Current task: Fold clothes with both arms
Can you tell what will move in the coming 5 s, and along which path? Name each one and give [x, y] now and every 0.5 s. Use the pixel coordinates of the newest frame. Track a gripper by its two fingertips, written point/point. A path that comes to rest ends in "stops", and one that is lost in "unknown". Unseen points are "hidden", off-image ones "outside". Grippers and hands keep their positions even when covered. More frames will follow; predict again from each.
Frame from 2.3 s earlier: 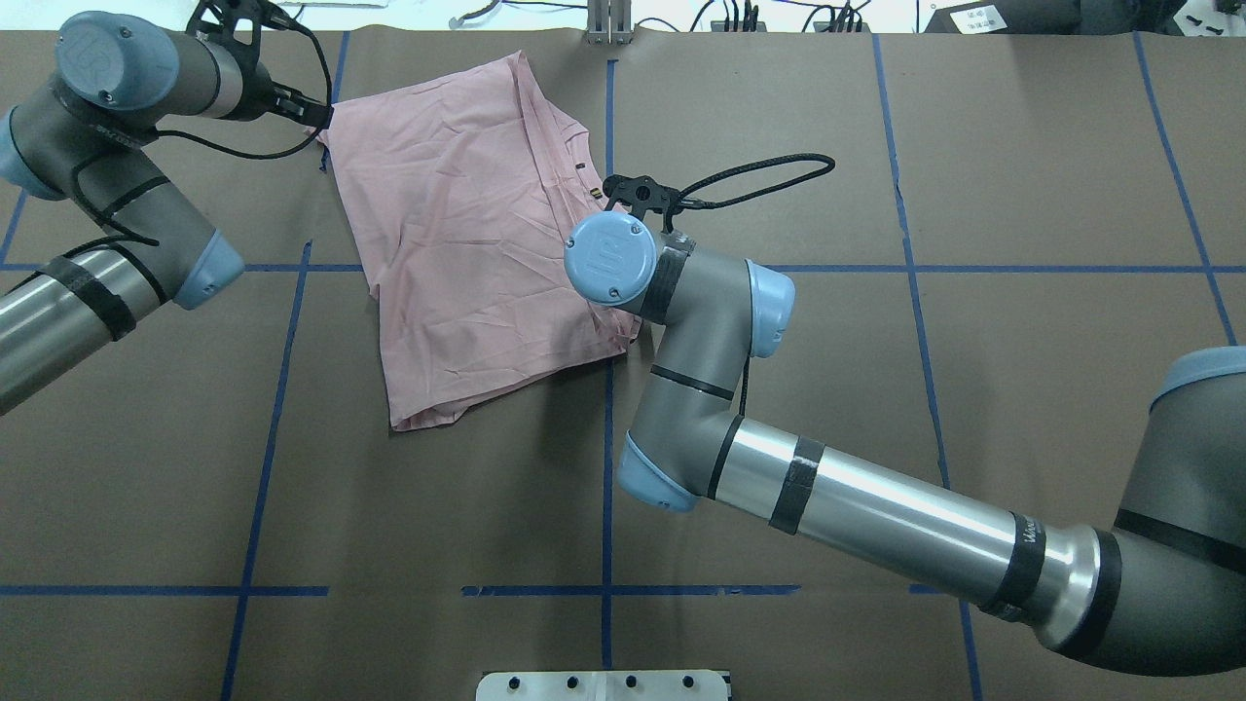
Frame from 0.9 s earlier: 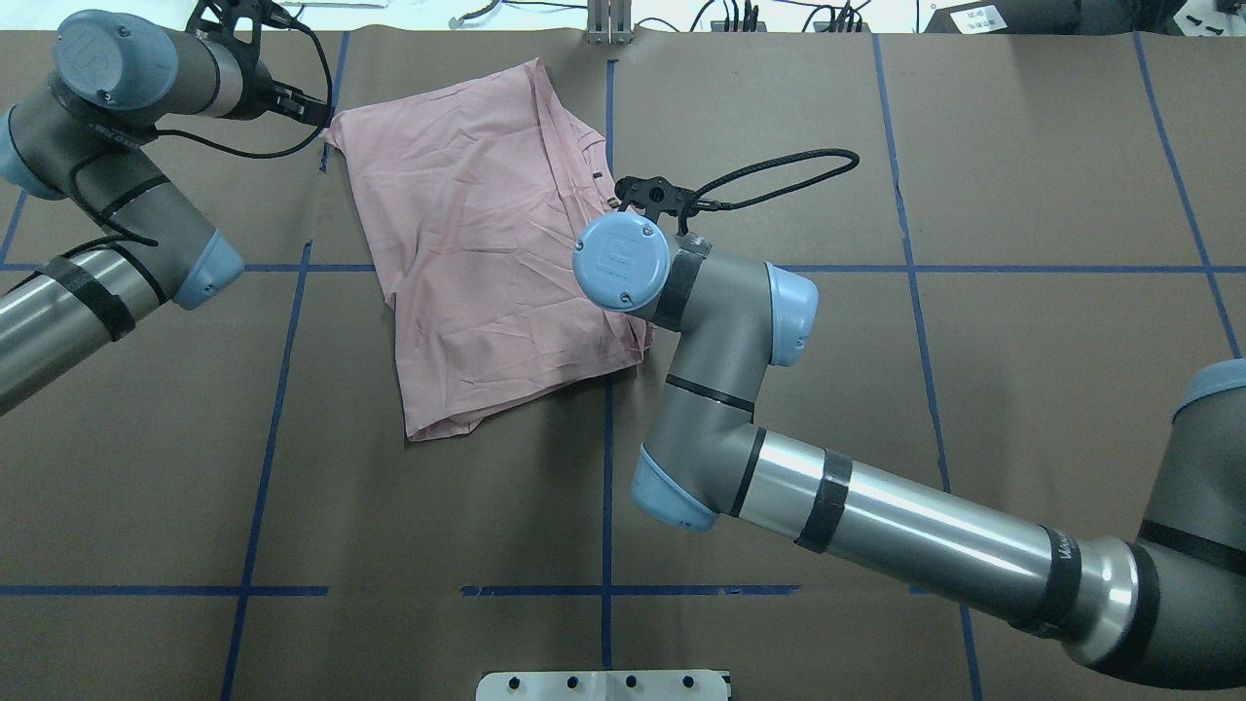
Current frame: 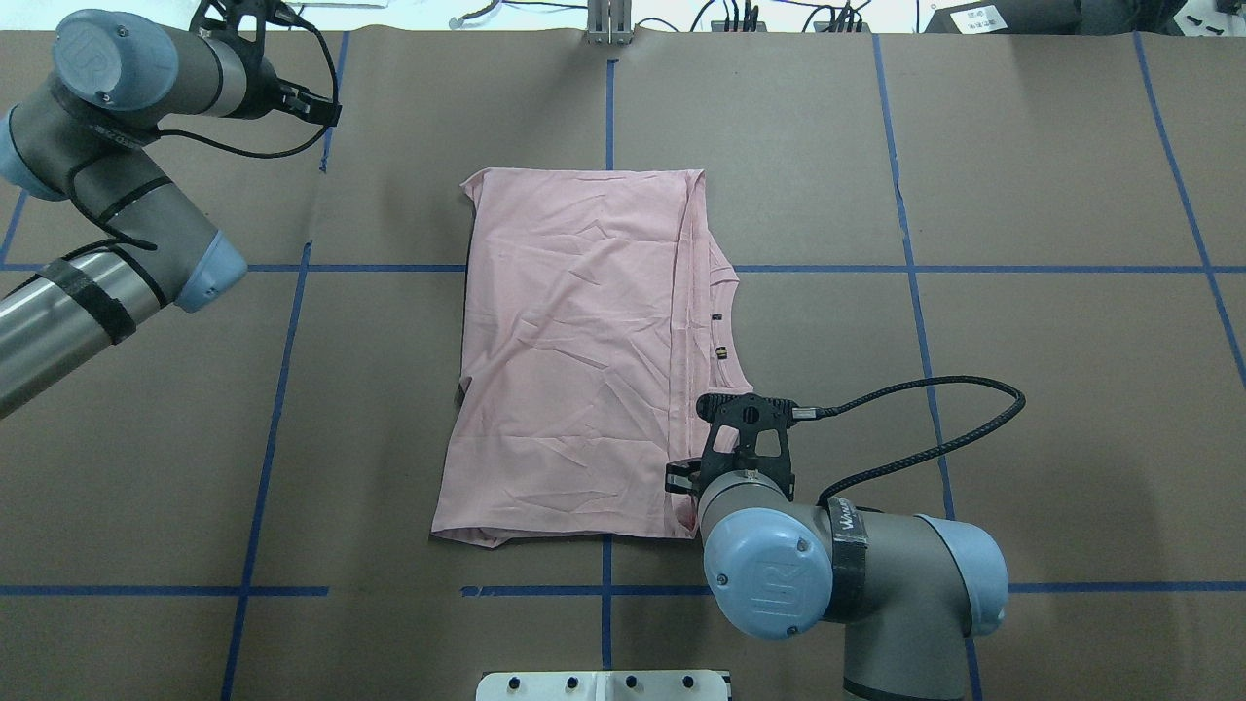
robot's left gripper: [274, 79]/[336, 108] [290, 99]/[351, 126] [337, 234]/[397, 250] [369, 415]/[435, 421] [427, 515]/[478, 513] [435, 525]/[474, 522] [431, 527]/[471, 523] [438, 527]/[466, 524] [453, 525]/[453, 525] stops
robot's right gripper: [716, 462]/[720, 462] [711, 466]/[740, 468] [702, 466]/[780, 474] [699, 466]/[777, 473] [700, 465]/[778, 472] [702, 465]/[780, 472] [706, 465]/[783, 472] [707, 465]/[784, 472] [705, 469]/[779, 481] [679, 496]/[741, 514] [683, 493]/[733, 509]

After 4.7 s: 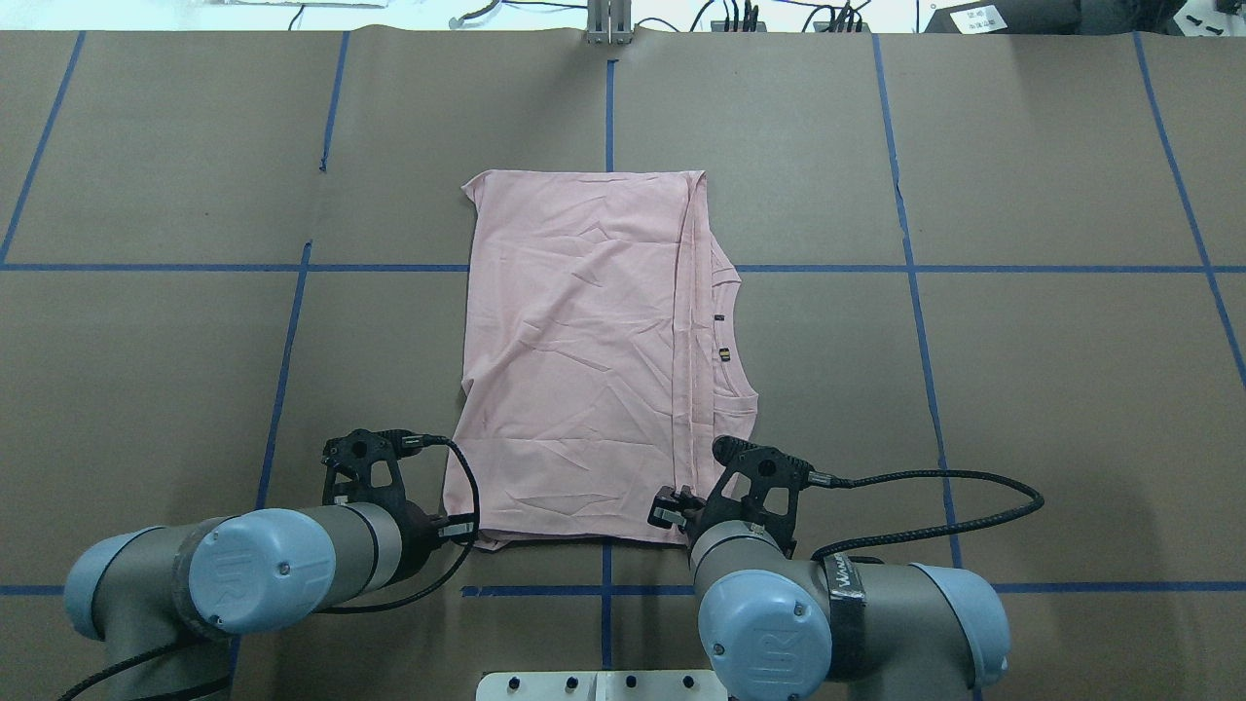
pink shirt: [592, 358] [592, 358] [592, 358] [592, 358] [592, 358] [592, 358] [599, 413] [607, 476] [606, 455] [609, 435] [611, 420]
robot's left gripper: [455, 524]/[455, 524] [454, 524]/[455, 524] [454, 524]/[455, 524] [454, 524]/[455, 523] [454, 524]/[455, 524] [456, 523]/[457, 522] [444, 550]/[445, 550] [425, 590]/[426, 590] [455, 557]/[456, 557] [471, 454]/[472, 454] [464, 318]/[467, 318]
robot's right gripper: [683, 496]/[734, 512] [678, 491]/[729, 507] [681, 491]/[726, 505] [681, 491]/[721, 504] [695, 494]/[710, 499] [702, 493]/[705, 494] [726, 499]/[729, 500] [762, 532]/[767, 533] [752, 515]/[756, 516] [730, 425]/[733, 426] [716, 327]/[725, 329]

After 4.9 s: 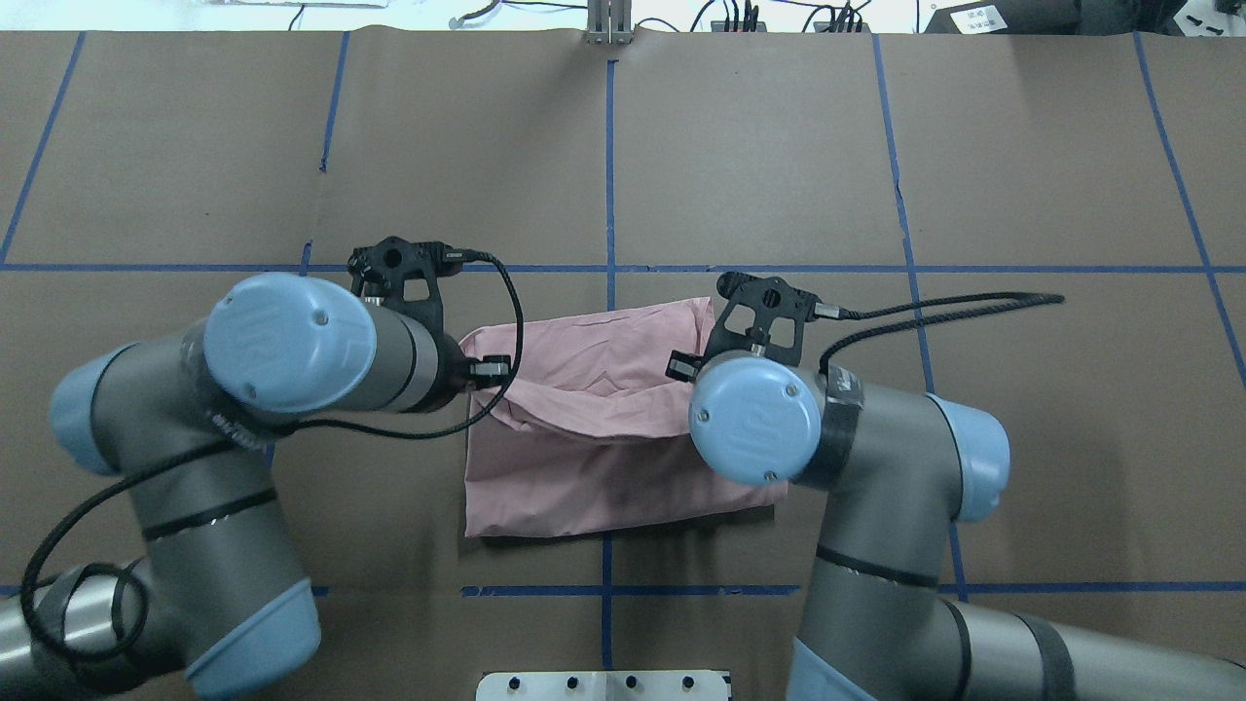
robot's left gripper: [472, 357]/[473, 357] [400, 211]/[440, 217] [352, 207]/[420, 223] [221, 182]/[289, 217] outside outside outside outside outside outside outside
robot's right gripper: [722, 356]/[726, 358] [714, 236]/[747, 244] [754, 208]/[822, 218] [906, 212]/[984, 206] [1216, 230]/outside outside outside outside stops

